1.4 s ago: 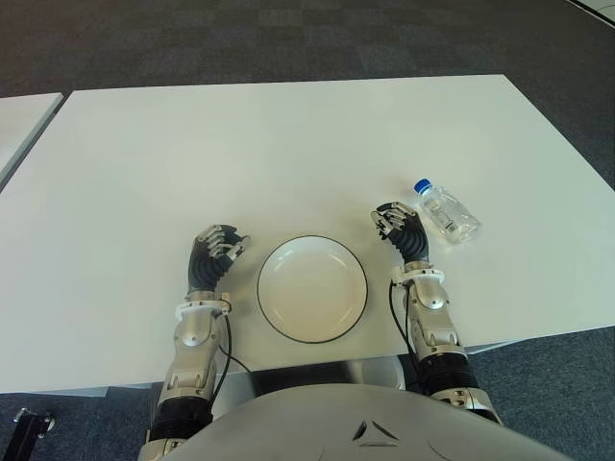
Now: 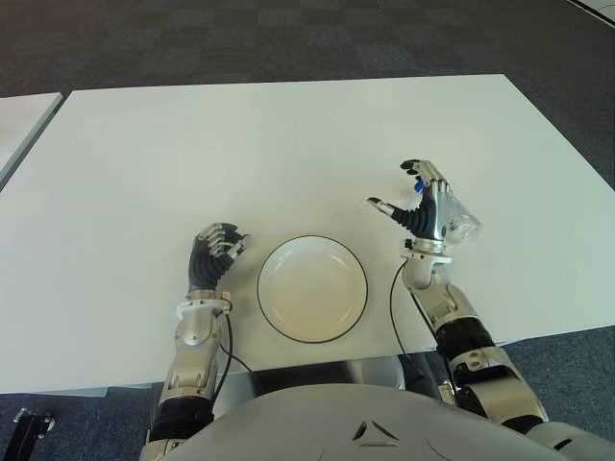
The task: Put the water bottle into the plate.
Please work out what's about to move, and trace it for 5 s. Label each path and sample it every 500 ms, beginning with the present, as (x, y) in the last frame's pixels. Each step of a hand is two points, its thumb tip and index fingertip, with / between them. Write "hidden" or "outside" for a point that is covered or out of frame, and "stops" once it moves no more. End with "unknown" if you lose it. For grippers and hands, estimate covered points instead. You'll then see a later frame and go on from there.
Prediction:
right robot hand: (368, 200)/(401, 165) (381, 190)/(420, 162) (394, 180)/(438, 159) (401, 177)/(448, 162) (399, 185)/(442, 171) (400, 188)/(442, 174) (396, 199)/(436, 178) (395, 206)/(433, 179) (397, 207)/(435, 177) stops

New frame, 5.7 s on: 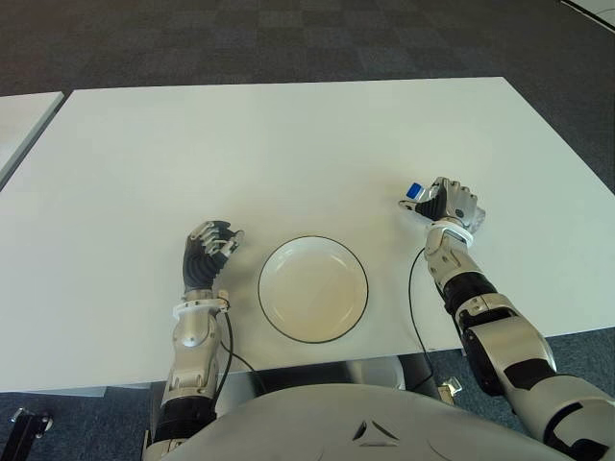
clear water bottle with blue cap: (448, 207) (439, 206) (429, 205) (411, 188) (392, 185) (366, 201) (338, 220) (328, 255) (329, 263) (339, 266) (342, 266)
white plate with dark rim: (312, 289) (312, 289) (312, 289) (312, 289) (312, 289) (312, 289) (312, 289) (312, 289) (319, 285) (333, 276) (339, 272)
right robot hand: (399, 203)/(438, 179) (389, 202)/(427, 179) (379, 198)/(414, 179) (369, 175)/(406, 152) (350, 181)/(385, 149) (327, 207)/(351, 169) (303, 246)/(311, 198) (297, 287)/(294, 239) (301, 299)/(294, 251) (313, 307)/(302, 255) (313, 308)/(301, 255)

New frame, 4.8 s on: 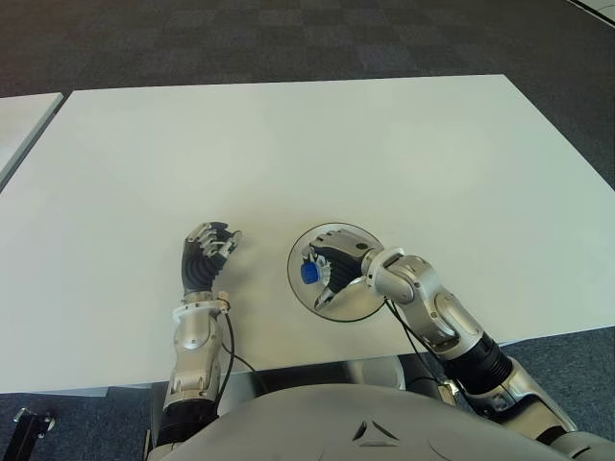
clear water bottle with blue cap: (342, 266) (341, 267) (339, 268) (340, 271) (343, 276) (346, 280) stops
right robot hand: (316, 308)/(305, 256) (307, 307)/(295, 253) (298, 305)/(285, 250) (292, 304)/(278, 248) (291, 304)/(272, 249) (289, 304)/(267, 251) (291, 290)/(279, 216) (292, 277)/(290, 181) (312, 239)/(333, 160) (356, 215)/(389, 152) (370, 202)/(410, 158)

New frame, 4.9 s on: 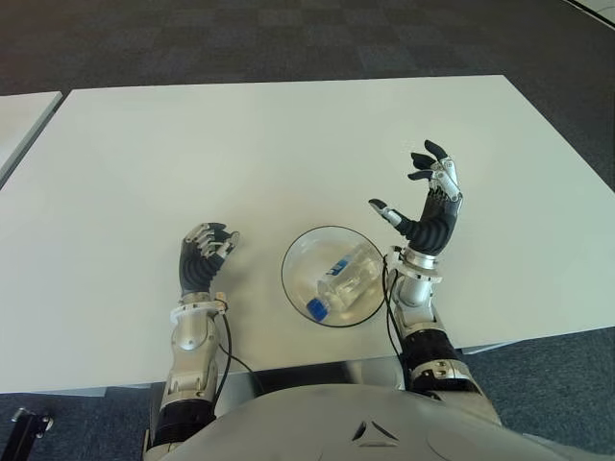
right robot hand: (369, 202)/(411, 155) (374, 203)/(404, 170) (378, 204)/(397, 184) (378, 206)/(391, 194) (378, 208)/(384, 204) (381, 208)/(389, 207) stops

